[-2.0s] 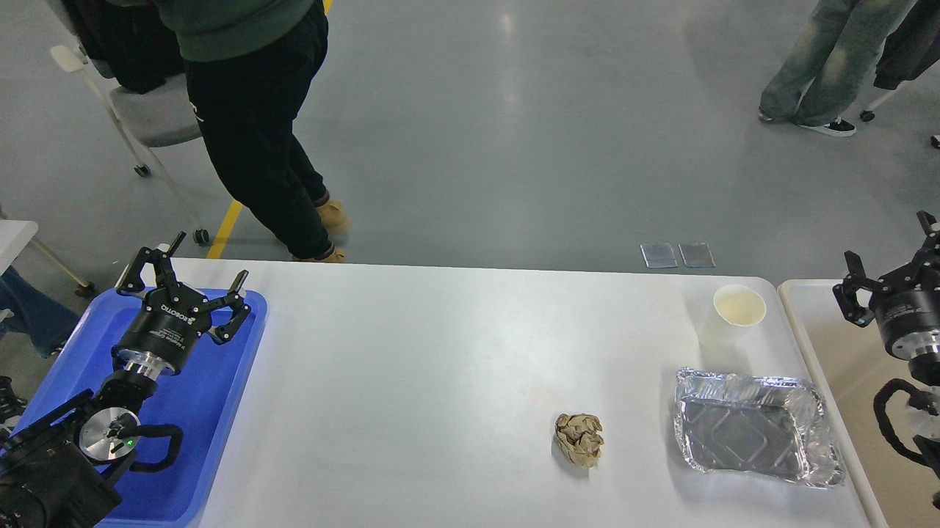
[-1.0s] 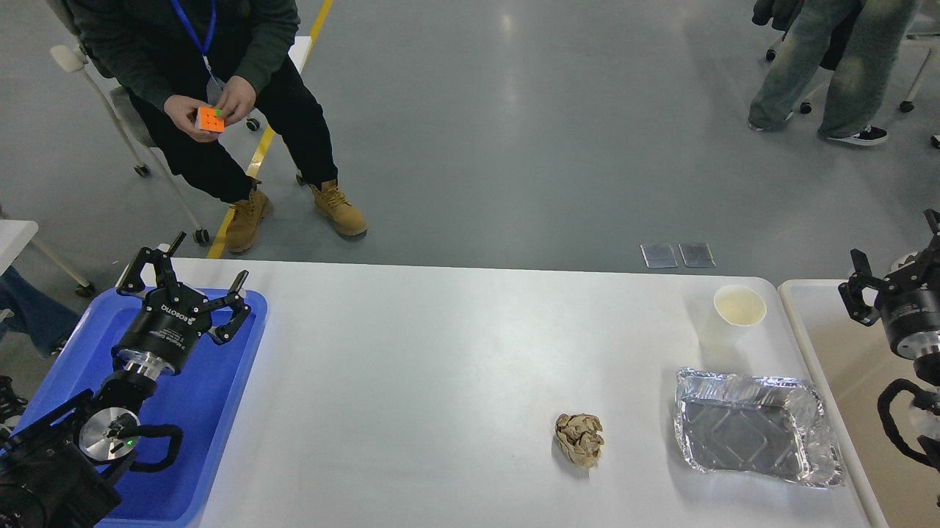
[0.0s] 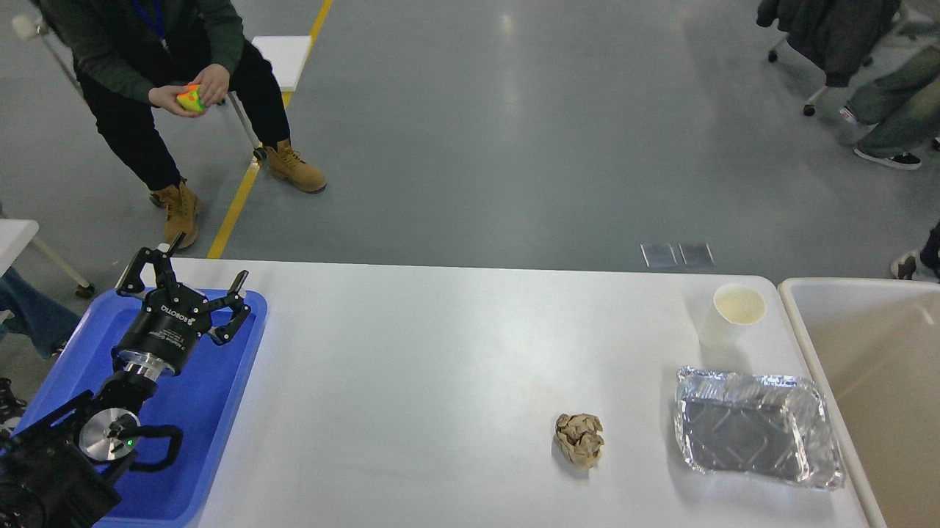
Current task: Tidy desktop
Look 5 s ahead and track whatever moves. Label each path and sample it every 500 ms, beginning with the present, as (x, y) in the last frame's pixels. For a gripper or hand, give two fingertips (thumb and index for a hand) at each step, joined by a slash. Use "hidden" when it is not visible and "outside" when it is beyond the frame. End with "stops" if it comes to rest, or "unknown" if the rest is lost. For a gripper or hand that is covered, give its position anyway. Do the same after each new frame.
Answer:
hand on the right: (195, 84)/(200, 100) (197, 90)/(202, 103) (202, 91)/(206, 104) (204, 89)/(208, 103) (203, 86)/(207, 101) (203, 84)/(210, 99) (206, 92)/(209, 106) (210, 96)/(209, 111) (208, 91)/(210, 106) (205, 90)/(213, 108) (198, 83)/(207, 102)
robot's right gripper: outside outside (876, 209)/(914, 249) (793, 236)/(852, 246) (753, 241)/(815, 243) (753, 244)/(817, 253) (769, 250)/(834, 261) (744, 274)/(802, 283) (741, 296)/(796, 305) (741, 295)/(792, 306) (740, 299)/(764, 303)

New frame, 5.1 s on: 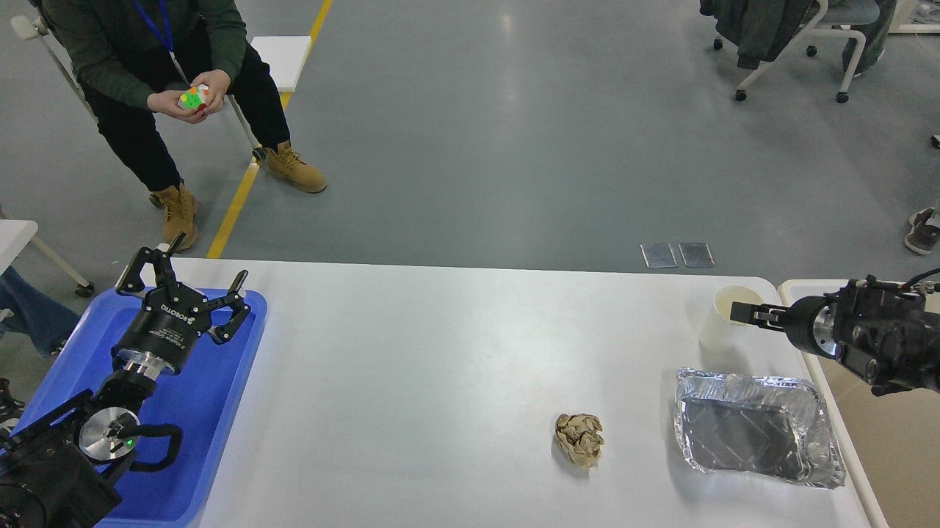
white paper cup: (731, 318) (724, 324) (729, 316) (772, 265) (821, 223) (856, 201) (916, 232) hidden (937, 402) (930, 411) hidden
multicolored puzzle cube: (194, 98) (194, 94) (199, 93) (196, 91) (202, 102) (204, 98) (191, 95) (191, 84) stops
hand on the left: (182, 94)/(195, 114) (185, 87)/(203, 107) (188, 85)/(201, 103) (185, 86)/(199, 104) (184, 96)/(198, 114) (191, 97)/(204, 111) (184, 89)/(198, 110) (179, 78)/(192, 95) (175, 75)/(189, 97) (169, 73)/(188, 89) (175, 83)/(192, 95)
hand on the right: (197, 82)/(206, 101) (204, 81)/(209, 97) (209, 79)/(214, 94) (202, 75)/(209, 89) (206, 88)/(213, 102) (207, 84)/(216, 98) (201, 80)/(204, 97) (194, 70)/(206, 87) (188, 68)/(198, 83) (190, 62)/(196, 78) (198, 67)/(202, 84)
robot's right gripper: (743, 301)/(759, 303) (739, 311)/(739, 311) (739, 305)/(739, 305) (787, 249)/(787, 249) (846, 203)/(846, 203) (878, 181)/(878, 181) outside outside outside outside outside

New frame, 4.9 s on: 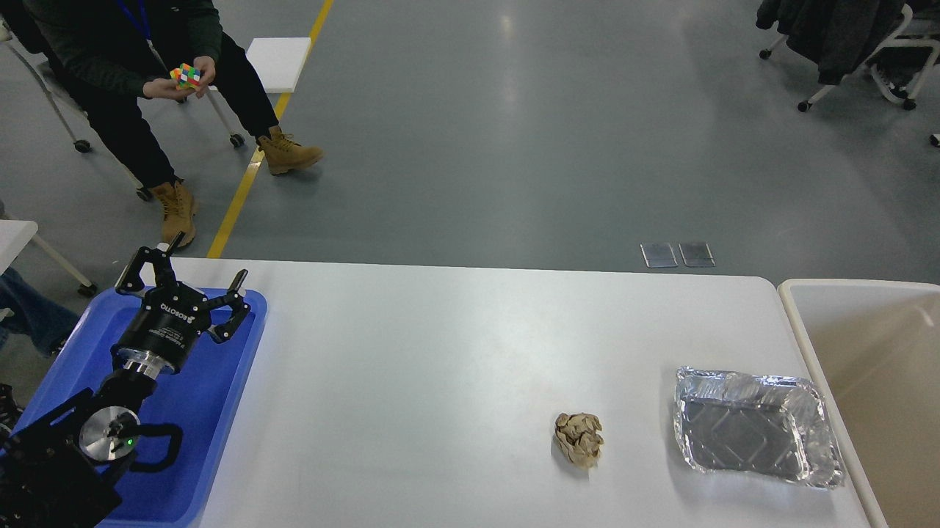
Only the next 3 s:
multicolored puzzle cube: (186, 78) (198, 92) (206, 108) (200, 98) stops
hand on the left: (173, 82)/(191, 92) (186, 88)/(201, 108) (189, 93)/(204, 120) (186, 90)/(202, 113) (179, 89)/(197, 111) stops
hand on the right: (197, 65)/(200, 82) (204, 79)/(213, 92) (207, 87)/(217, 101) stops
robot's right gripper: outside outside outside outside (887, 55)/(927, 103) (707, 90)/(764, 113) (624, 214)/(684, 223)

